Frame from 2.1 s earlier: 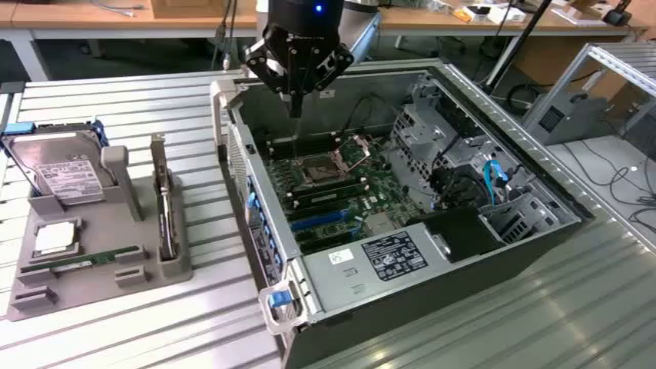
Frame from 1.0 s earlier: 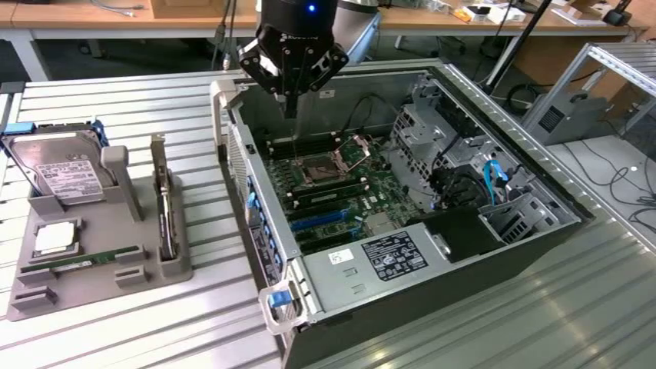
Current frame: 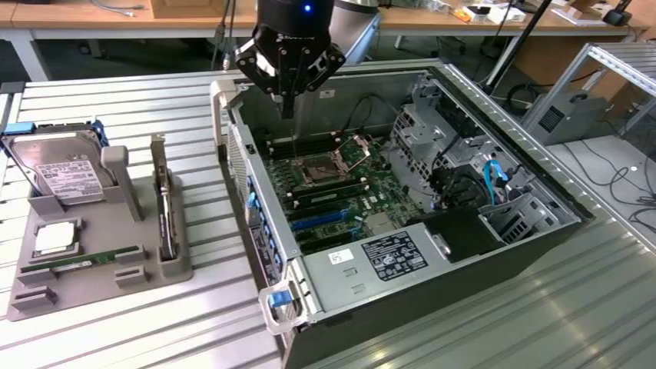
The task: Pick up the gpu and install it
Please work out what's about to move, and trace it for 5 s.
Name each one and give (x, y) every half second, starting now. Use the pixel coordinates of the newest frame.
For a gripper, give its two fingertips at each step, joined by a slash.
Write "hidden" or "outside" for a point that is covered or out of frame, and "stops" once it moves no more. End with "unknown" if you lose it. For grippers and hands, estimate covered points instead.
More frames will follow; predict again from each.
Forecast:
gripper: (285, 113)/(285, 113) (283, 113)/(283, 113) (281, 114)/(281, 114) (280, 114)/(279, 114) (279, 114)/(278, 114) (278, 114)/(277, 114) (276, 114)/(276, 114) (275, 114)/(275, 114) stops

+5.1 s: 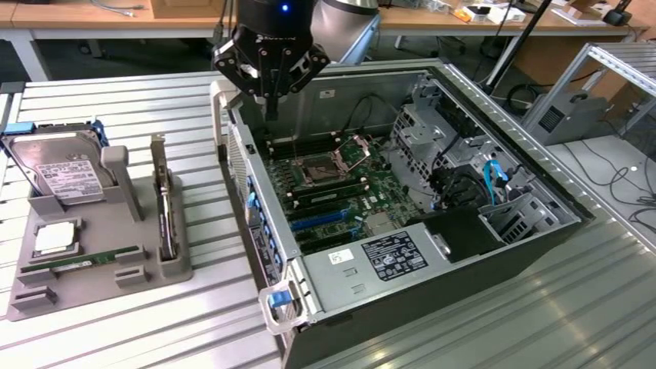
gripper: (270, 115)/(269, 115) (268, 115)/(268, 115) (268, 115)/(267, 115) (266, 115)/(266, 115) (264, 116)/(264, 116) (263, 116)/(262, 116) (261, 116)/(260, 116) (259, 116)/(258, 116) (257, 117)/(257, 117) stops

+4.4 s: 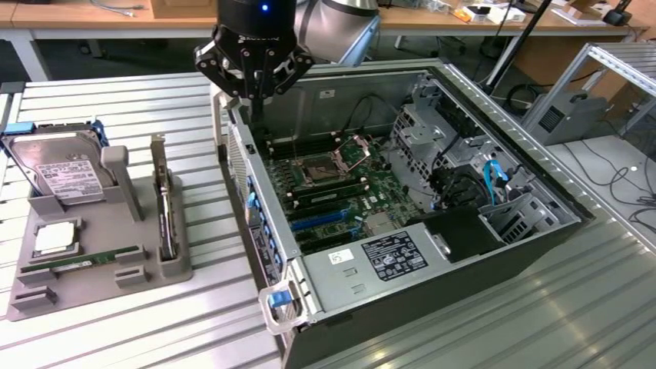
gripper: (256, 117)/(255, 117) (254, 117)/(253, 117) (250, 117)/(250, 117) (248, 118)/(248, 118) (247, 118)/(246, 118) (245, 118)/(244, 118) (243, 118)/(242, 118) (241, 118)/(241, 118) (239, 119)/(238, 119) stops

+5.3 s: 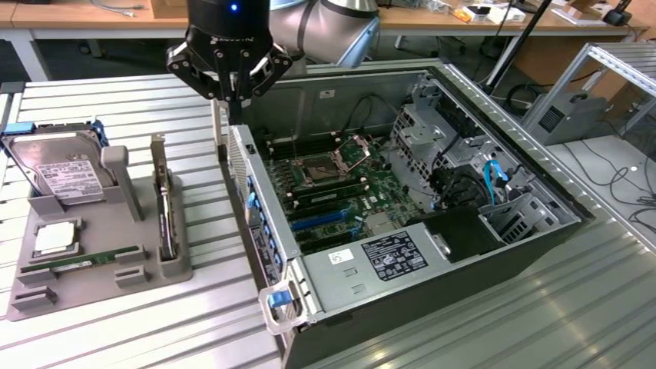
gripper: (235, 119)/(235, 119) (232, 119)/(231, 119) (229, 120)/(229, 120) (227, 120)/(227, 120) (225, 120)/(225, 120) (222, 121)/(221, 121) (219, 121)/(218, 121) (215, 121)/(215, 121) (213, 122)/(213, 122) stops

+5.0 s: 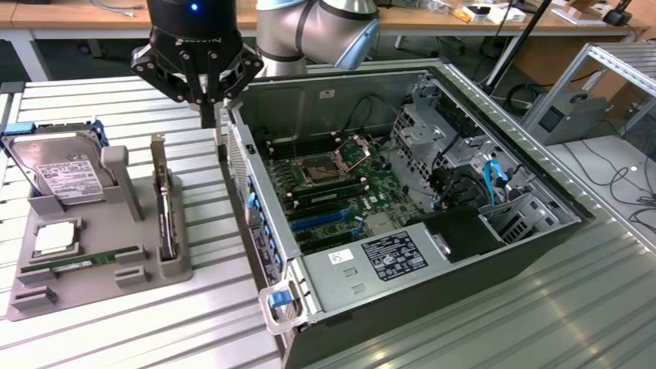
gripper: (209, 122)/(208, 122) (207, 122)/(206, 122) (204, 123)/(203, 123) (200, 123)/(199, 123) (197, 124)/(196, 124) (194, 124)/(193, 124) (190, 124)/(189, 124) (187, 125)/(187, 125) (186, 125)/(185, 125) (182, 125)/(181, 125) (178, 126)/(177, 126)

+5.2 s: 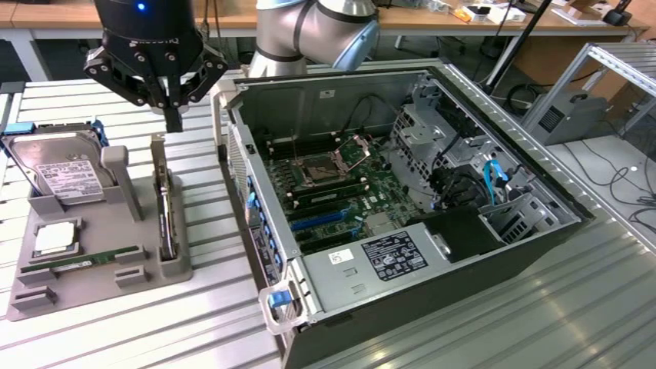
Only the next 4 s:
gripper: (175, 126)/(174, 126) (169, 127)/(168, 127) (162, 128)/(161, 128) (161, 128)/(161, 128) (161, 128)/(161, 128) (163, 128)/(160, 128) (174, 126)/(148, 129) stops

